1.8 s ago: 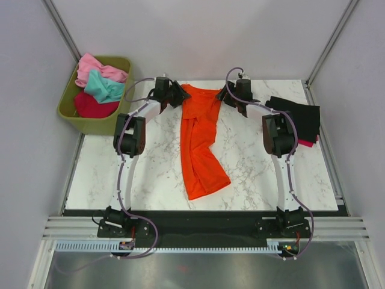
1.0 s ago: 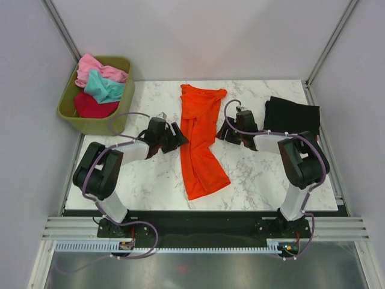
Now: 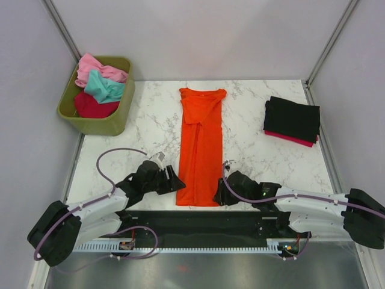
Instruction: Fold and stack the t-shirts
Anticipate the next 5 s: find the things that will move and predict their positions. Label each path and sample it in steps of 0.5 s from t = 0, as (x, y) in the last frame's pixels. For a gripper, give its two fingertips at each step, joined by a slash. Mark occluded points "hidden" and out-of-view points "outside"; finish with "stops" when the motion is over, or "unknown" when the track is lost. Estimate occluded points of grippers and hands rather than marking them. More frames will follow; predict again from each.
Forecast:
orange t-shirt: (201, 148) (201, 148) (201, 148) (201, 148) (201, 148) (202, 140) (203, 132) (203, 129) stops
robot's left gripper: (175, 187)/(185, 185) (173, 194)/(182, 192) (175, 198)/(181, 197) (174, 202)/(181, 201) (178, 202)/(178, 202) (186, 187)/(186, 187) (183, 156)/(183, 156) (185, 142)/(185, 142) (186, 131)/(186, 131) (180, 139)/(192, 132) (178, 165)/(187, 161)
robot's right gripper: (213, 199)/(220, 197) (218, 200)/(228, 198) (217, 203)/(220, 203) (218, 204)/(218, 204) (219, 203)/(219, 203) (220, 183)/(220, 183) (221, 153)/(221, 153) (221, 138)/(221, 138) (222, 131)/(222, 131) (219, 133)/(233, 135) (223, 158)/(232, 159)

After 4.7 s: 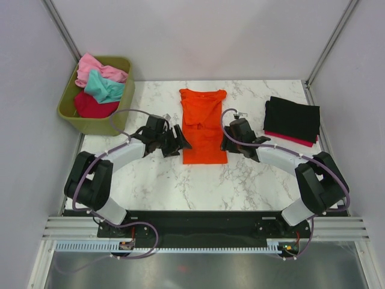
orange t-shirt: (203, 126) (203, 127) (203, 127) (202, 133) (201, 143) (200, 145) (200, 143) (199, 141) (199, 137) stops
robot's left gripper: (179, 153)/(191, 148) (180, 166)/(188, 162) (183, 164)/(187, 162) (182, 167)/(182, 167) (180, 175)/(180, 175) (180, 169)/(180, 169) (179, 150)/(179, 150) (179, 130)/(179, 130) (176, 113)/(187, 102) (173, 130)/(185, 121) (173, 129)/(183, 121)
robot's right gripper: (221, 146)/(233, 147) (222, 160)/(228, 160) (223, 161)/(223, 161) (224, 166)/(224, 166) (227, 170)/(227, 170) (227, 158)/(227, 158) (224, 143)/(224, 143) (222, 128)/(222, 128) (215, 112)/(230, 115) (229, 120)/(242, 122) (252, 111)/(263, 112)

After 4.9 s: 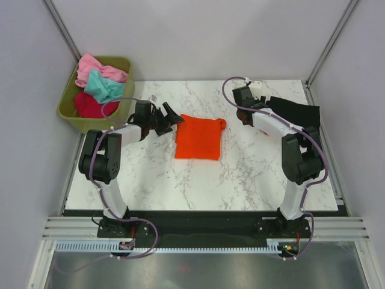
orange t-shirt: (199, 137) (199, 137) (199, 137) (199, 137) (199, 137) (199, 137) (199, 137) (199, 137) (200, 137) (206, 140) (220, 144)
folded black t-shirt: (292, 119) (292, 119) (292, 119) (279, 124) (270, 128) stops
folded crimson t-shirt: (291, 125) (291, 125) (291, 125) (278, 130) (271, 132) stops
robot's left gripper: (172, 129)/(183, 121) (174, 130)/(184, 122) (175, 129)/(185, 122) (175, 129)/(184, 122) (174, 132)/(185, 124) (173, 132)/(184, 124) (174, 130)/(185, 121) (176, 127)/(186, 119) (182, 123)/(190, 117) (190, 121)/(191, 120) (195, 134)/(196, 134)
robot's right gripper: (248, 112)/(260, 114) (256, 120)/(267, 118) (267, 126)/(273, 124) (261, 131)/(261, 131) (244, 138)/(256, 135) (226, 127)/(243, 129) (214, 122)/(227, 127) (215, 123)/(225, 128) (214, 120)/(220, 123) (217, 123)/(217, 123) (224, 121)/(224, 121)

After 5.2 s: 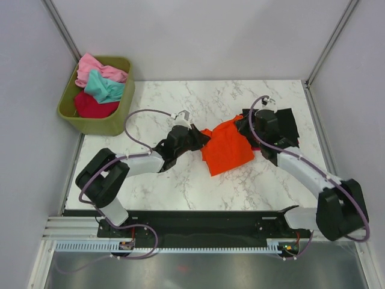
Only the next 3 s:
orange t-shirt: (228, 146) (254, 145) (276, 139) (277, 129) (273, 123) (270, 121) (268, 120)
robot's left gripper: (208, 138)/(209, 138) (243, 136)/(244, 136) (265, 128)/(266, 128) (273, 118)/(273, 118) (256, 102)/(261, 102) (234, 107)/(250, 104) (197, 122)/(214, 118)
robot's right gripper: (237, 123)/(237, 123) (274, 123)/(274, 123) (299, 119)/(299, 119) (301, 112)/(301, 112) (293, 102)/(295, 103) (288, 93)/(300, 105) (265, 108)/(283, 116)

